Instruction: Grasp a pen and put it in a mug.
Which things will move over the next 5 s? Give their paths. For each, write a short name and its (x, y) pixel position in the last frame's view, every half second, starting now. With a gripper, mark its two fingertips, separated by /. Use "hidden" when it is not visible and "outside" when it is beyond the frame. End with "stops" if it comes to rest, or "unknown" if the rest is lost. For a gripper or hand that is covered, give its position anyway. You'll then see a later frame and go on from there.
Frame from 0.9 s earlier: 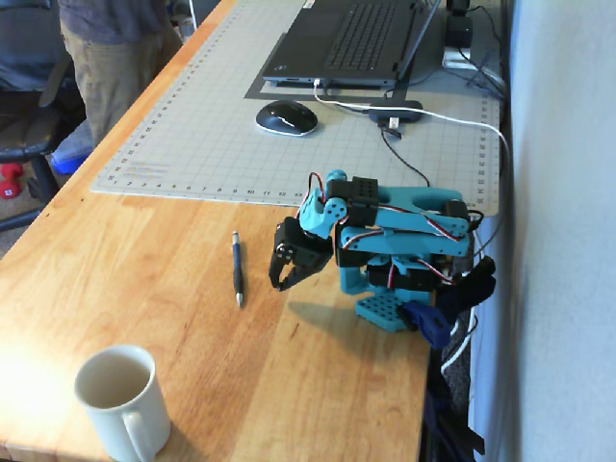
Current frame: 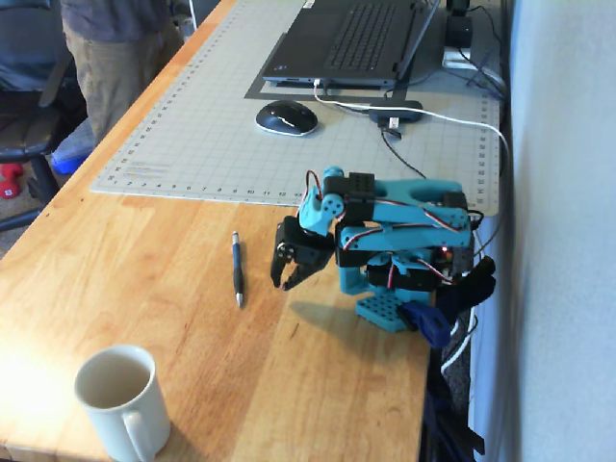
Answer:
blue and black pen: (238, 269) (238, 269) (238, 269) (238, 269) (239, 269) (242, 269) (232, 265) (173, 249) (124, 257) (90, 277) (96, 344)
gripper: (282, 291)/(280, 290) (249, 260)/(244, 259) (227, 268)/(195, 265) (246, 276)/(215, 276) (251, 280)/(220, 281) (253, 283)/(228, 284) (250, 282)/(244, 282) (176, 252)/(170, 249) (108, 263)/(106, 256) (73, 248)/(71, 243) (80, 342)/(77, 336)

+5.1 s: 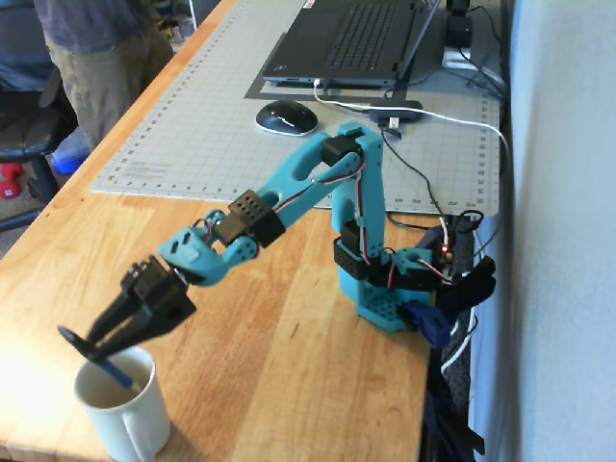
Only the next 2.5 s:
blue and black pen: (99, 360) (104, 390) (103, 395) stops
gripper: (87, 356)/(84, 351) (110, 357)/(103, 342) (181, 331)/(164, 311) (263, 260)/(251, 256) (281, 262)/(281, 262) (277, 273)/(276, 273)

